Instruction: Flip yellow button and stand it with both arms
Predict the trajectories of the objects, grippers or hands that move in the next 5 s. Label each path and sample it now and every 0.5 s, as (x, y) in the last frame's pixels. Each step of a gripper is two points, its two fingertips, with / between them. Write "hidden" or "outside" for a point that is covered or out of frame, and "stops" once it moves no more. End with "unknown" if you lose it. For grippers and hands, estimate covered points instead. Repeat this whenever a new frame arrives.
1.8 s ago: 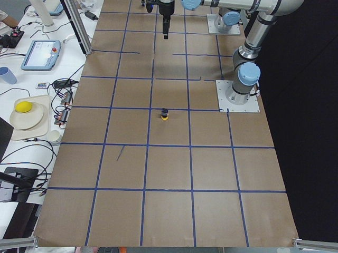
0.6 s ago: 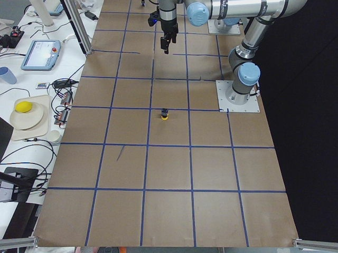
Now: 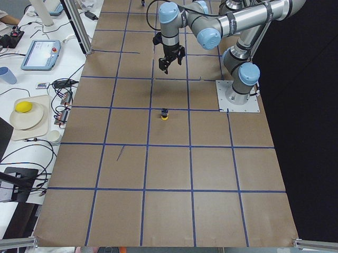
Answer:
yellow push button with black body: (165, 114) (165, 114) (165, 114) (165, 114) (165, 114) (165, 114) (165, 114) (165, 111) (165, 103) (165, 95) hidden
robot's left gripper: (167, 74)/(179, 66) (159, 85)/(174, 83) (155, 98)/(170, 99) (156, 106)/(170, 108) (157, 108)/(170, 110) (157, 109)/(170, 110) (158, 111)/(171, 112) (159, 112)/(171, 113) (161, 112)/(168, 112) (161, 97)/(168, 97) (162, 76)/(168, 77)

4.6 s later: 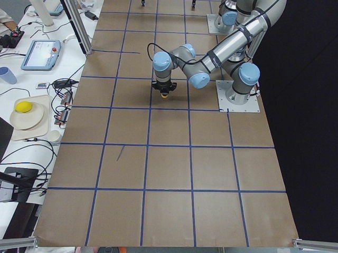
robot's left gripper: (162, 92)/(168, 93) (162, 71)/(168, 72) (162, 52)/(168, 53) (163, 35)/(169, 36) (167, 16)/(173, 17) (170, 8)/(176, 8) (170, 5)/(177, 5) stops
robot's right gripper: outside outside outside outside/(172, 1) (161, 5)/(175, 6) (161, 4)/(175, 5) (163, 6)/(177, 6) (165, 7)/(178, 7) (166, 6)/(178, 6) (167, 6)/(176, 6) (168, 7)/(175, 7)

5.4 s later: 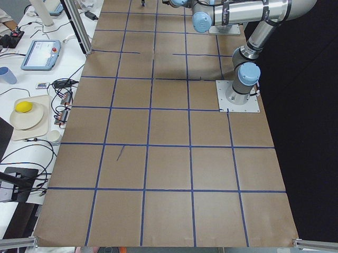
robot's left gripper: (170, 4)/(176, 4) (170, 4)/(176, 4) (167, 4)/(179, 4) (166, 4)/(179, 3) (165, 4)/(177, 3) (163, 7)/(176, 5) (166, 14)/(177, 8) (163, 27)/(171, 19) (162, 36)/(166, 27) (163, 42)/(165, 32) (160, 40)/(161, 30)
robot's right gripper: (168, 7)/(175, 7) (168, 6)/(174, 7) (168, 6)/(174, 6) (166, 6)/(172, 6) (163, 2)/(168, 2) outside outside outside outside outside outside

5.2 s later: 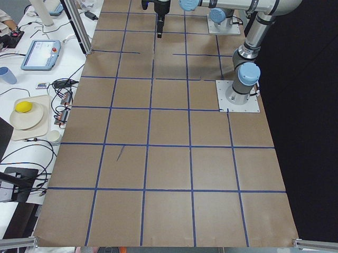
robot's right gripper: (159, 0)/outside (160, 1)/outside outside (161, 2)/outside (162, 3)/outside (162, 4)/outside (163, 3)/outside outside outside outside outside

